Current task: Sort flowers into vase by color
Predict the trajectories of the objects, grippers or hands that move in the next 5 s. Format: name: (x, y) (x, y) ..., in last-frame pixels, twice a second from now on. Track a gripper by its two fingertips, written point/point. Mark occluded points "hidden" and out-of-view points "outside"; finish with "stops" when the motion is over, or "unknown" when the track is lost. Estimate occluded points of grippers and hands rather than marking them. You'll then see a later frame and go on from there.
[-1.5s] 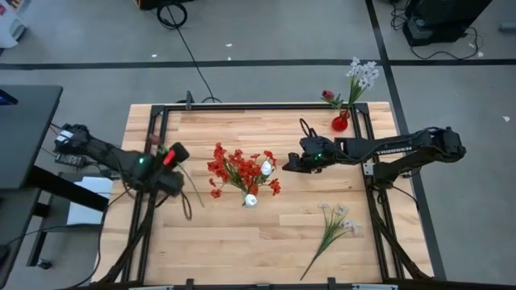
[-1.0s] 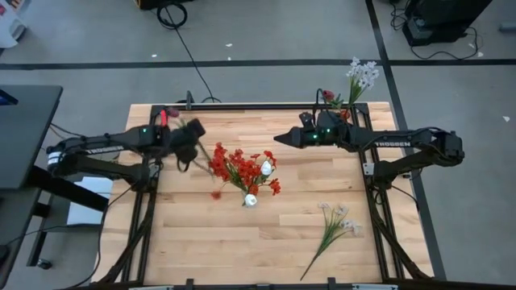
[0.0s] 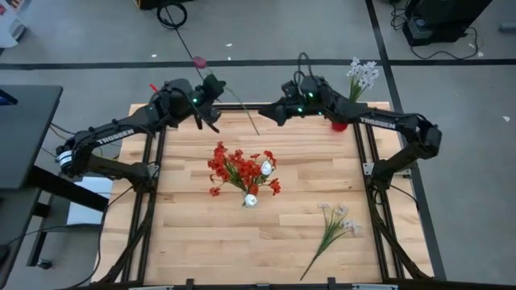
dark red tulip: (227, 90) (232, 94) (237, 98) (253, 84) (276, 57) (328, 76) (356, 83) (362, 78) (352, 80) (346, 89) (333, 91)
robot's left gripper: (224, 83)/(224, 83) (234, 89)/(234, 89) (237, 92)/(237, 93) (236, 88)/(235, 91) (214, 74)/(218, 82) (202, 81)/(206, 85) (198, 87)/(203, 90) (198, 88)/(203, 91) (197, 88)/(202, 91) (197, 89)/(202, 92) (195, 95)/(200, 97)
robot's right gripper: (259, 112)/(262, 109) (242, 107)/(243, 103) (237, 100)/(237, 99) (237, 91)/(238, 91) (274, 59)/(275, 59) (323, 76)/(323, 76) (351, 89)/(352, 89) (361, 80)/(362, 80) (349, 81)/(350, 81) (345, 92)/(350, 91) (343, 111)/(349, 112)

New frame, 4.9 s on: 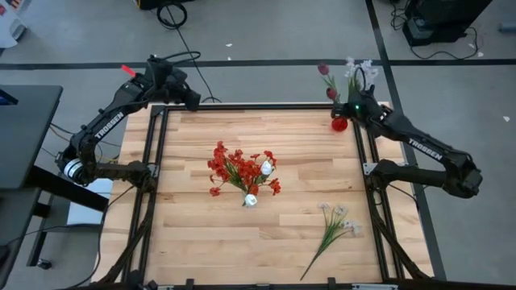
white flower sprig: (331, 233) (331, 233) (331, 233) (331, 233) (332, 234) hidden hidden (325, 208) (300, 169) (272, 128) (270, 128)
robot's left gripper: (195, 93)/(200, 96) (192, 103)/(197, 106) (191, 109)/(195, 113) (188, 114)/(192, 119) (187, 121)/(191, 125) (192, 124)/(196, 127) (192, 121)/(197, 126) (202, 108)/(204, 115) (217, 95)/(218, 103) (235, 89)/(236, 98) (255, 101)/(255, 110)
robot's right gripper: (343, 104)/(350, 105) (330, 139)/(336, 141) (313, 183)/(319, 184) (325, 239)/(325, 233) (330, 244)/(325, 234) (329, 245)/(327, 238) (322, 236)/(322, 236) (314, 204)/(315, 204) (295, 166)/(296, 167) (267, 117)/(267, 118) (264, 116)/(263, 117)

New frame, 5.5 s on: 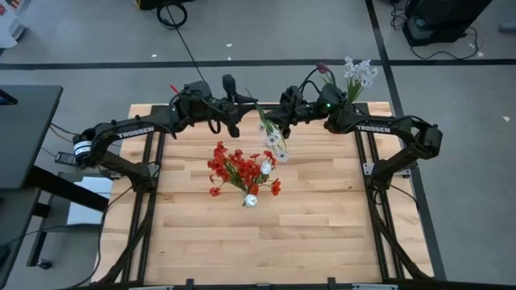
white flower sprig: (270, 130) (259, 99) (244, 57) (256, 75) (262, 84) (266, 89) (294, 88) (327, 85) (360, 82) (356, 85) (354, 85)
robot's left gripper: (258, 101)/(258, 105) (252, 98)/(252, 98) (235, 83)/(235, 84) (247, 107)/(247, 108) (250, 113)/(250, 113) (253, 121)/(253, 121) (253, 118)/(252, 122) (227, 93)/(229, 99) (223, 89)/(226, 95) (220, 92)/(224, 98) (219, 91)/(223, 97)
robot's right gripper: (263, 115)/(262, 117) (274, 91)/(268, 94) (280, 71)/(279, 65) (261, 93)/(264, 84) (258, 99)/(259, 90) (255, 106)/(256, 98) (259, 101)/(260, 100) (324, 88)/(325, 88) (355, 93)/(356, 92) stops

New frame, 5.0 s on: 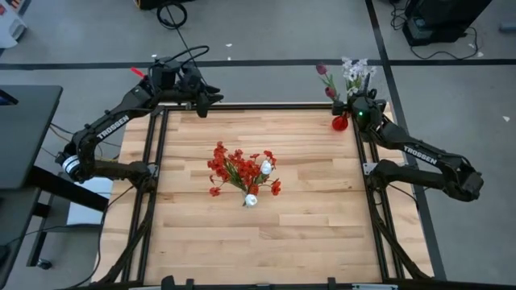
dark red tulip: (332, 92) (348, 89) (344, 89) stops
white flower sprig: (354, 85) (358, 91) (350, 93) (344, 95) stops
robot's left gripper: (219, 91)/(223, 97) (219, 92)/(223, 98) (219, 94)/(222, 100) (220, 94)/(223, 101) (214, 97)/(214, 98) (205, 139)/(205, 139) (202, 160)/(202, 160) (204, 162)/(204, 162) stops
robot's right gripper: (352, 94)/(353, 94) (351, 100)/(354, 100) (340, 107)/(348, 107) (340, 104)/(350, 102) (326, 106)/(328, 102) (305, 150)/(305, 150) (317, 164)/(317, 164) (326, 165)/(326, 165) stops

